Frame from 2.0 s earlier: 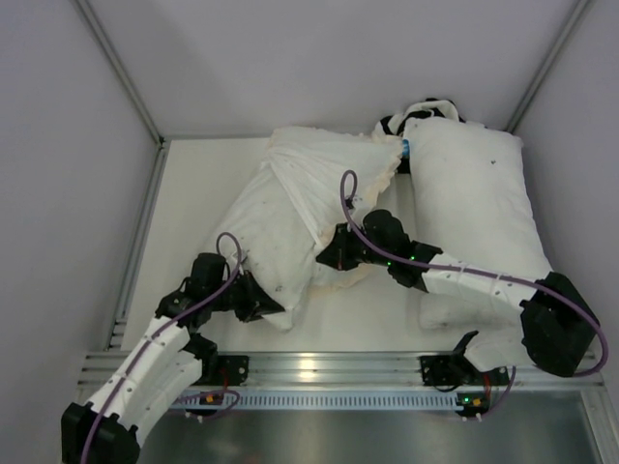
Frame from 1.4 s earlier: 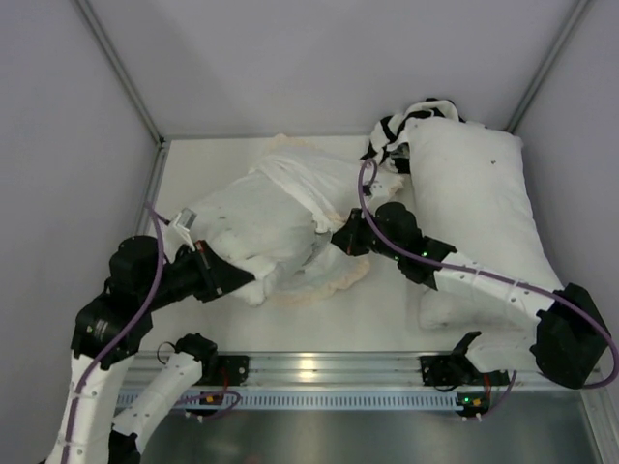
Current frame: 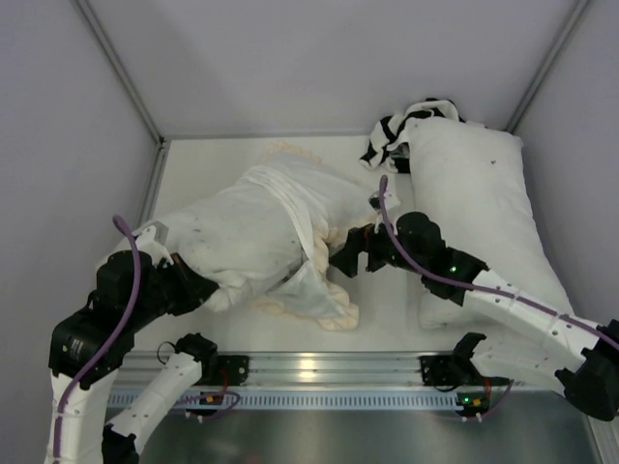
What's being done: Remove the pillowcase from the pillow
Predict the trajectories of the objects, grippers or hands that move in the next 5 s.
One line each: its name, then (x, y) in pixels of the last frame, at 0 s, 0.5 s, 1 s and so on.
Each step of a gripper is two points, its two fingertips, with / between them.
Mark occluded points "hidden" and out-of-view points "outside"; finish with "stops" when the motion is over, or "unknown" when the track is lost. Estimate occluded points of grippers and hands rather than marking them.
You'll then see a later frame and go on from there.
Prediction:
white pillow with blue tag: (244, 237) (239, 239) (237, 241) (237, 241) (240, 243) (258, 253) (268, 252) (266, 263) (283, 272) (310, 266) (307, 266)
white pillowcase with cream ruffle: (311, 230) (311, 230) (312, 230) (312, 230) (318, 230) (353, 229) (392, 218) (412, 236) (411, 253) (401, 271) (394, 279)
robot's left gripper: (215, 285)/(215, 285) (210, 286)/(210, 286) (210, 293)/(210, 293) (210, 294)/(211, 294) (209, 296)/(210, 296) (194, 290)/(195, 289) (188, 289)/(189, 289) (168, 300)/(168, 300) (206, 303)/(206, 303) (233, 284)/(234, 284) (231, 280)/(232, 280)
robot's right gripper: (331, 258)/(356, 245) (366, 231)/(393, 240) (360, 210)/(380, 223) (372, 200)/(373, 201) (377, 181)/(377, 182) (461, 130)/(461, 131) (519, 120)/(520, 120) (559, 147)/(559, 148) (498, 135)/(499, 135) (362, 185)/(362, 185) (360, 249)/(369, 246)

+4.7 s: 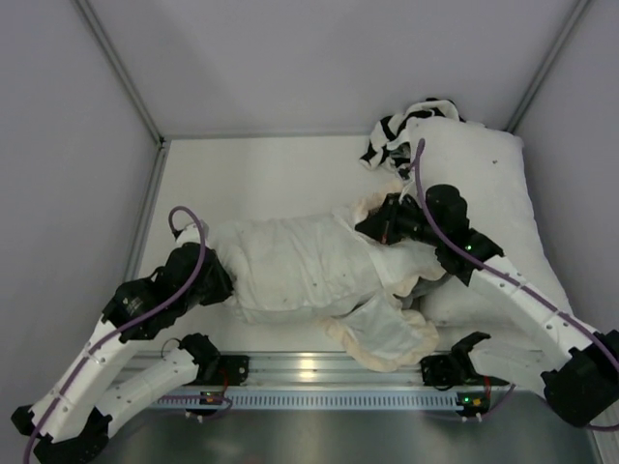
white pillow with blue tag: (308, 266) (306, 265) (305, 265) (303, 265) (277, 259) (248, 275) (239, 275) (239, 273) (198, 286) (196, 293) (198, 299)
white pillowcase with cream ruffle: (394, 279) (394, 279) (394, 279) (391, 279) (387, 277) (359, 285) (362, 271) (358, 260) (337, 271) (339, 277) (343, 283)
robot's left gripper: (233, 283)/(233, 283) (230, 279)/(230, 279) (230, 279)/(230, 279) (231, 280)/(231, 280) (211, 274)/(212, 274) (145, 291)/(146, 290) (128, 298)/(128, 298) (143, 311)/(143, 311) (81, 338)/(81, 338) (83, 342)/(83, 342) (73, 348)/(73, 348)
robot's right gripper: (356, 226)/(356, 225) (365, 246)/(381, 240) (374, 256)/(393, 250) (367, 264)/(385, 257) (393, 245)/(393, 245) (396, 245)/(396, 245) (399, 225)/(400, 225) (387, 207)/(387, 207) (369, 199)/(369, 199) (371, 208)/(371, 208) (379, 220)/(379, 220)

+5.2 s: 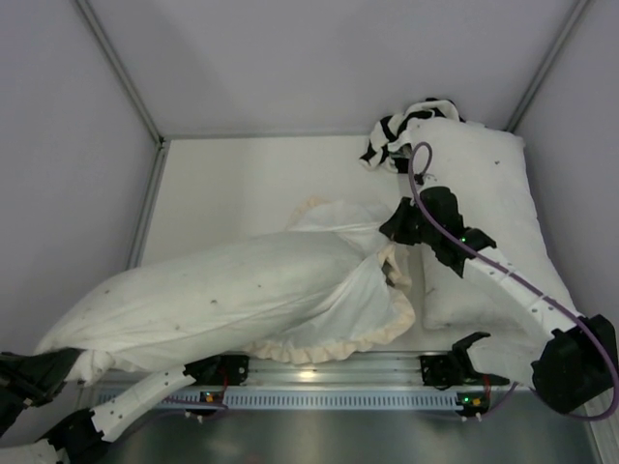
white pillow with blue tag: (201, 302) (241, 297) (244, 295) (244, 293) (218, 298) (192, 307) (232, 288) (241, 282) (243, 278) (260, 272) (278, 265)
white pillowcase with cream ruffle: (346, 285) (353, 285) (353, 283) (352, 280) (341, 278) (325, 278) (335, 262) (340, 256) (344, 252) (349, 251) (362, 250)
robot's left gripper: (82, 344)/(81, 344) (132, 315)/(132, 315) (136, 310)/(136, 310) (144, 306)/(144, 306) (88, 322)/(88, 322) (64, 328)/(64, 328) (132, 308)/(132, 308) (139, 306)/(139, 306) (148, 305)/(148, 305) (174, 299)/(174, 299) (180, 296)/(180, 296)
robot's right gripper: (384, 227)/(385, 227) (391, 236)/(411, 234) (389, 285)/(405, 283) (388, 306)/(400, 303) (373, 313)/(373, 312) (369, 267)/(370, 267) (375, 240)/(403, 238) (364, 291)/(385, 289) (359, 273)/(376, 270) (359, 250)/(360, 250) (388, 202)/(388, 201)

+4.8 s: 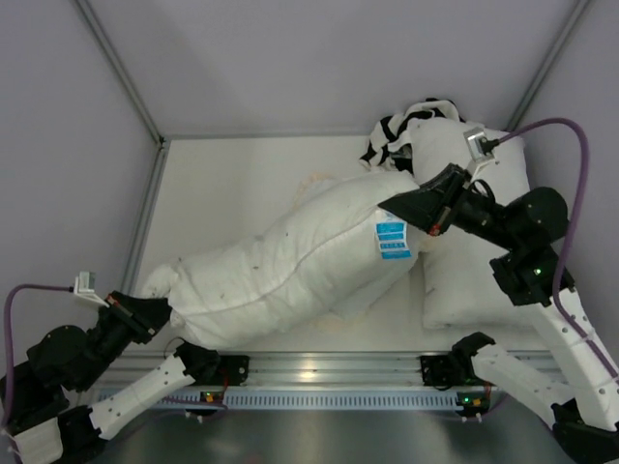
white pillow with blue tag: (287, 261) (258, 275) (239, 287) (241, 267) (254, 215) (253, 220) (264, 219) (270, 213) stops
white pillowcase with cream ruffle: (358, 249) (371, 251) (371, 251) (369, 253) (367, 255) (367, 256) (367, 259) (367, 261) (367, 262) (367, 267) (366, 271)
robot's left gripper: (180, 298)/(180, 298) (156, 296)/(156, 296) (97, 300)/(97, 300) (111, 289)/(111, 288) (203, 278)/(203, 277) (242, 285)/(242, 285) (247, 282)/(247, 281) (253, 287)/(255, 287) (257, 296)/(258, 296) stops
robot's right gripper: (379, 200)/(379, 200) (371, 214)/(371, 214) (377, 240)/(377, 240) (374, 206)/(374, 206) (297, 122)/(297, 122) (280, 153)/(288, 159) (339, 196)/(368, 196) (362, 249)/(392, 243) (339, 236)/(367, 227) (313, 270)/(336, 255) (304, 298)/(326, 281)

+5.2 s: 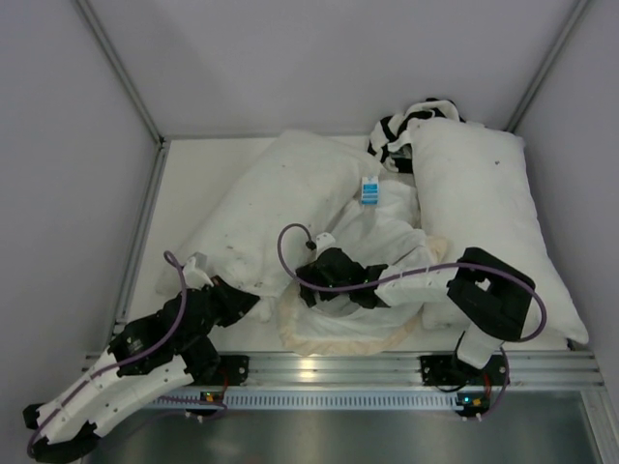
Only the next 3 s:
white pillow with blue tag: (269, 216) (265, 218) (207, 222) (201, 230) stops
white pillowcase with cream ruffle: (364, 273) (366, 261) (327, 229) (331, 244) (356, 264) stops
robot's left gripper: (256, 298)/(257, 297) (253, 301)/(254, 300) (256, 305)/(257, 304) (250, 314)/(267, 299) (259, 313)/(273, 299) (303, 281)/(332, 274) (316, 293)/(335, 289)
robot's right gripper: (302, 295)/(326, 281) (319, 243)/(320, 243) (250, 201)/(250, 201) (290, 210)/(291, 209) (331, 221)/(335, 220) (358, 207)/(395, 202) (390, 227)/(428, 228)

